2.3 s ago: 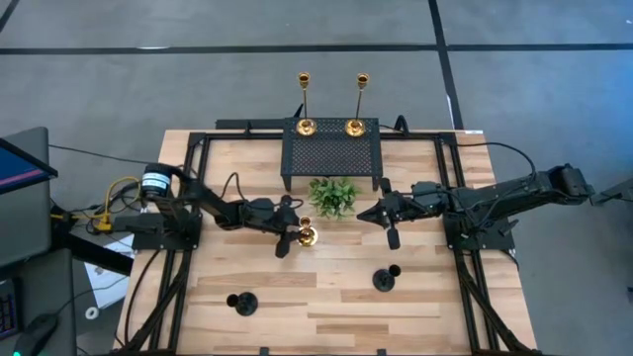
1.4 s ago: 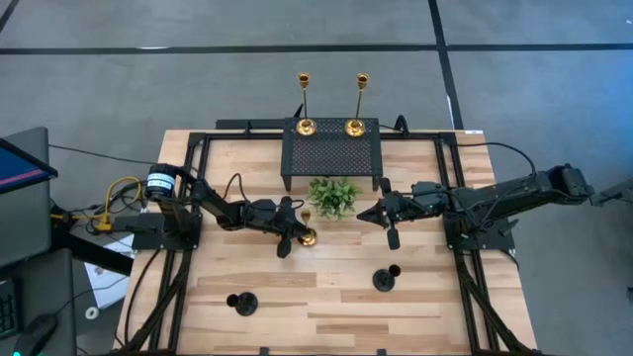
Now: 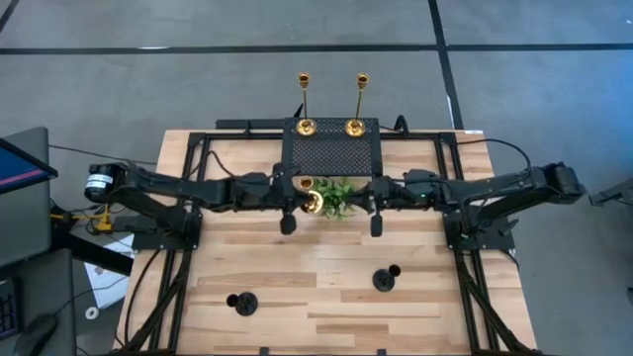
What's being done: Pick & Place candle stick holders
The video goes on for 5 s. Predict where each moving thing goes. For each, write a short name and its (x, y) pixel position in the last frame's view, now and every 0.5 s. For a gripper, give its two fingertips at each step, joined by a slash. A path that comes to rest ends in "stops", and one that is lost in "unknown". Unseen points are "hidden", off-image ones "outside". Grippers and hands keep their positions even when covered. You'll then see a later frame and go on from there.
short gold candlestick holder: (312, 197) (314, 183) (318, 173) (321, 167) (321, 169) (321, 171) (324, 171) (325, 171) (327, 166) (328, 153) (329, 139)
robot's left gripper: (312, 196)/(312, 197) (315, 182)/(315, 183) (320, 175)/(320, 176) (323, 168)/(323, 168) (325, 168)/(325, 168) (326, 171)/(327, 172) (325, 172)/(325, 173) (324, 170)/(326, 175) (323, 165)/(326, 177) (309, 156)/(313, 168) (304, 162)/(307, 171)
robot's right gripper: (343, 198)/(343, 198) (326, 181)/(326, 181) (320, 170)/(321, 164) (322, 163)/(326, 156) (321, 166)/(325, 159) (313, 170)/(315, 165) (318, 166)/(318, 165) (318, 165)/(318, 165) (322, 160)/(322, 160) (328, 138)/(328, 138) (325, 130)/(325, 130)

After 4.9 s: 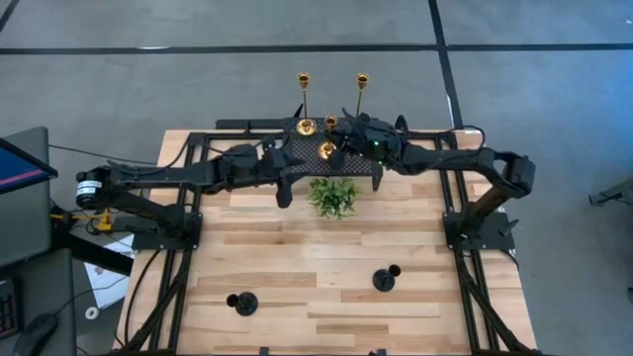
robot's left gripper: (304, 162)/(307, 171) (304, 162)/(307, 171) (304, 162)/(307, 171) (304, 162)/(307, 171) (304, 162)/(307, 171) (297, 169)/(299, 177) (300, 183)/(301, 188) stops
robot's right gripper: (325, 131)/(325, 131) (326, 126)/(326, 126) (327, 126)/(327, 126) (327, 129)/(332, 124) (332, 151)/(338, 139) (360, 189)/(360, 178) (370, 212)/(369, 207) (394, 221)/(394, 218) (421, 219)/(421, 219) (417, 246)/(417, 246) (412, 263)/(411, 262)

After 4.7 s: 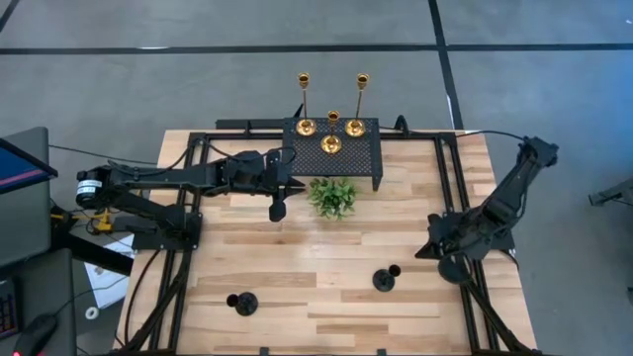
black candlestick holder: (387, 278) (387, 278) (387, 278) (387, 278) (387, 278) (387, 271) (382, 243) (377, 214) (369, 182) (362, 155) (360, 147)
robot's right gripper: (416, 255)/(416, 255) (406, 266)/(405, 260) (394, 275)/(391, 262) (387, 282)/(385, 271) (385, 280)/(385, 277) (385, 269)/(385, 269) (383, 245)/(383, 245) (376, 211)/(376, 211) (367, 179)/(367, 179) (357, 150)/(357, 150) (359, 135)/(359, 135)

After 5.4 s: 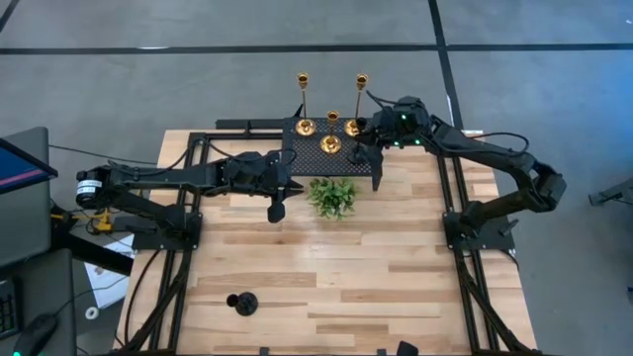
robot's left gripper: (301, 187)/(302, 190) (301, 187)/(302, 190) (301, 187)/(302, 190) (300, 186)/(300, 189) (293, 222)/(293, 222) (283, 244)/(283, 244) (267, 249)/(267, 249) (256, 245)/(256, 245) (246, 255)/(246, 255) (244, 264)/(244, 264) (225, 286)/(225, 286)
robot's right gripper: (355, 138)/(355, 138) (357, 140)/(357, 138) (361, 148)/(365, 137) (376, 161)/(376, 160) (374, 185)/(374, 185) (375, 209)/(375, 209) (383, 209)/(383, 209) stops

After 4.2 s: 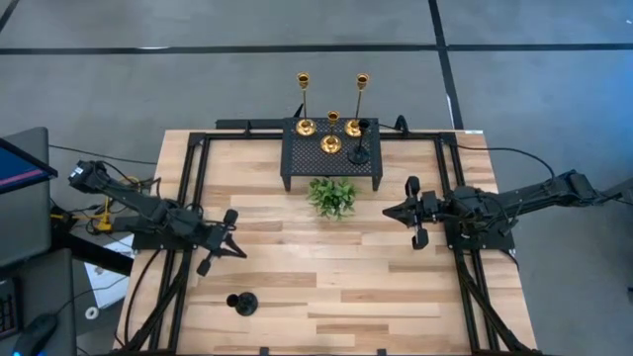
black candlestick holder: (242, 303) (242, 303) (242, 303) (242, 303) (242, 303) (242, 303) (242, 303) (243, 303) (262, 288) (283, 247) (297, 185)
robot's left gripper: (247, 257)/(247, 257) (238, 273)/(238, 273) (225, 287)/(224, 287) (231, 289)/(230, 291) (243, 289)/(235, 298) (247, 298)/(237, 308) (247, 301)/(240, 308) (244, 304)/(243, 306) (262, 285)/(262, 286) (286, 248)/(286, 248) (299, 181)/(299, 182)

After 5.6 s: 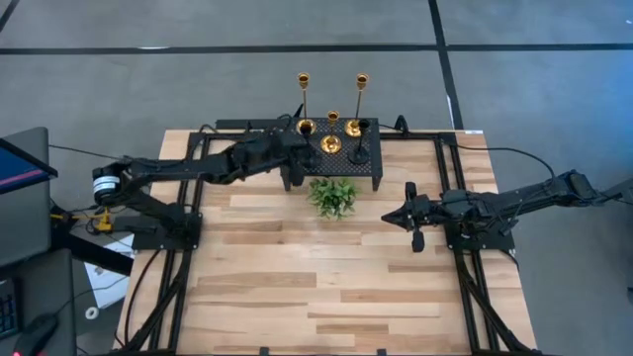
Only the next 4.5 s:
robot's left gripper: (309, 146)/(310, 147) (304, 139)/(305, 140) (306, 141)/(306, 142) (308, 141)/(308, 141) (306, 140)/(306, 140) (306, 140)/(306, 141) (304, 139)/(307, 142) (301, 136)/(307, 142) (300, 133)/(308, 142) (296, 155)/(299, 164)

